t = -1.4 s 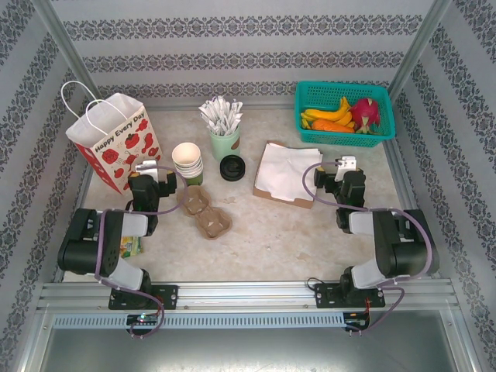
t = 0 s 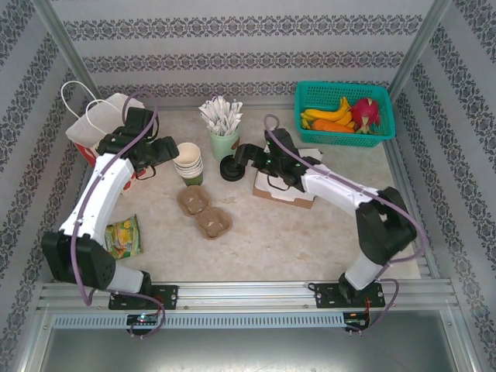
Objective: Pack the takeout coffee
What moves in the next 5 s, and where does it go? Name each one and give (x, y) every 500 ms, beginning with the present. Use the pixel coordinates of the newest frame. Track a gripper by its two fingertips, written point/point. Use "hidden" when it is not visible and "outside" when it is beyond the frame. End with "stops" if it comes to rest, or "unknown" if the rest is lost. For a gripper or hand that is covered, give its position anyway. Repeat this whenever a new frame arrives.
green paper cup: (187, 158) (187, 158) (188, 158) (188, 158) (186, 155) (185, 152) (196, 153) (210, 156) (223, 169) (237, 191) (237, 206)
white napkins on cardboard tray: (287, 174) (296, 173) (306, 172) (314, 171) stops
robot's left gripper: (148, 161)/(172, 152) (165, 159)/(182, 155) (170, 159)/(180, 157) (175, 159)/(176, 158) (175, 156)/(175, 156) (173, 152)/(173, 152) (166, 140)/(166, 140) (177, 136)/(177, 136) (224, 175)/(224, 175) (232, 189)/(232, 189) (226, 200)/(226, 200)
robot's right gripper: (239, 154)/(261, 163) (224, 163)/(246, 172) (245, 171)/(269, 179) (255, 166)/(279, 175) (253, 159)/(279, 167) (250, 156)/(276, 161) (244, 154)/(269, 150) (250, 158)/(274, 154) (281, 163)/(303, 167) (274, 168)/(296, 172) (267, 167)/(289, 171)

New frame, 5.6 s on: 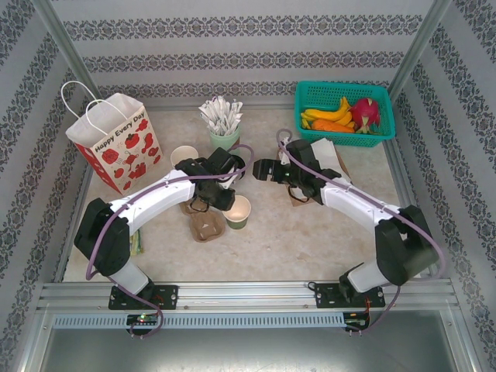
robot's left gripper: (225, 203)/(229, 205) (226, 197)/(241, 202) (193, 176)/(221, 171) (178, 177)/(205, 168) (174, 180)/(202, 170) (178, 181)/(205, 172) (182, 182)/(210, 174) (191, 167)/(218, 167) (211, 158)/(230, 166) (218, 160)/(231, 167) (220, 164)/(229, 169)
robot's right gripper: (256, 168)/(278, 171) (245, 163)/(266, 165) (240, 161)/(254, 162) (237, 164)/(247, 164) (238, 164)/(245, 164) (244, 164)/(248, 164) (244, 162)/(248, 161) (243, 156)/(247, 154) (245, 159)/(247, 155) (241, 165)/(243, 162) (239, 167)/(241, 164)

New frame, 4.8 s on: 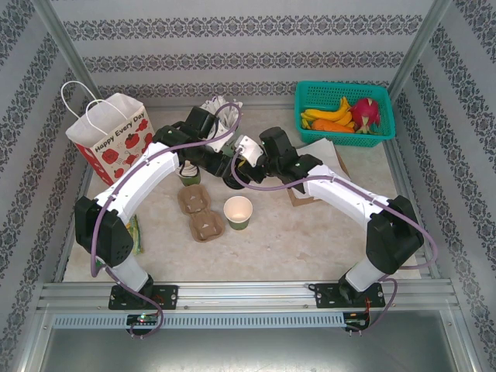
black cup lid: (236, 176) (233, 175) (232, 156) (227, 143) (227, 140) (228, 138) (236, 133) (244, 133) (242, 144) (238, 151) (234, 157)
robot's left gripper: (219, 162)/(230, 169) (224, 167)/(225, 167) (222, 158)/(222, 158) (218, 151)/(218, 151) (219, 149)/(219, 148) (220, 146)/(221, 146) (220, 149)/(225, 146) (200, 154)/(219, 148) (184, 144)/(207, 138) (192, 149)/(216, 149) (201, 156)/(217, 157)
robot's right gripper: (240, 166)/(243, 162) (237, 166)/(241, 161) (244, 149)/(267, 146) (225, 155)/(243, 152) (224, 149)/(235, 147) (226, 144)/(231, 143) (232, 140)/(237, 139) (248, 136)/(253, 132) (246, 147)/(249, 141) (239, 152)/(239, 148) (238, 156)/(236, 153)

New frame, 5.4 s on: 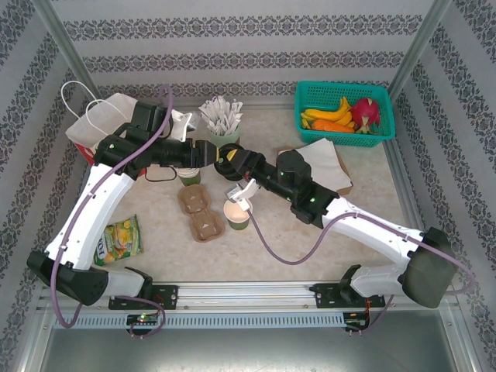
black cup lid: (229, 158) (227, 159) (226, 160) (223, 163) (221, 174) (218, 185) (225, 193) (237, 201) stops
robot's left gripper: (206, 157)/(218, 156) (209, 160)/(217, 159) (211, 161)/(217, 161) (213, 164)/(213, 164) (201, 162)/(201, 162) (200, 185)/(200, 185) (220, 197)/(220, 197) (226, 199)/(226, 199) stops
robot's right gripper: (231, 158)/(229, 156) (229, 157)/(226, 155) (225, 157)/(222, 155) (221, 162)/(218, 160) (232, 173)/(225, 150) (245, 161)/(274, 152) (251, 180)/(268, 190) (243, 192)/(259, 202) (240, 196)/(256, 205) stops

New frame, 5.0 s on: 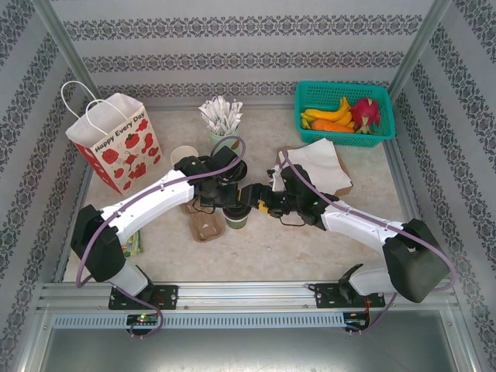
robot's right gripper: (239, 198)/(255, 206) (239, 198)/(255, 206) (239, 199)/(255, 207) (253, 203)/(261, 207) (252, 205)/(256, 208) (252, 206)/(255, 207) (252, 205)/(255, 207) (252, 194)/(257, 197) (249, 197)/(254, 201) (240, 192)/(247, 197) (233, 191)/(238, 195)

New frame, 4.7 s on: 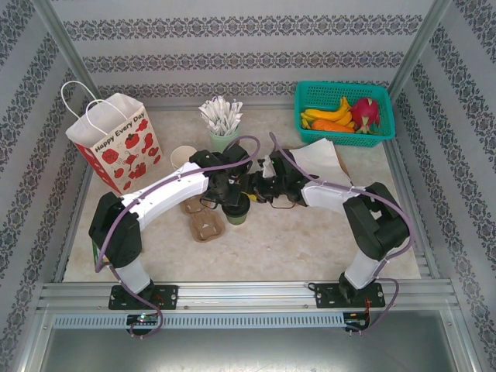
robot's right gripper: (236, 190)/(243, 195) (232, 190)/(237, 194) (244, 193)/(252, 197) (252, 210)/(259, 211) (247, 211)/(254, 211) (239, 218)/(250, 214) (238, 215)/(251, 213) (244, 199)/(258, 202) (242, 198)/(256, 203) (242, 198)/(254, 202) (243, 198)/(253, 201)

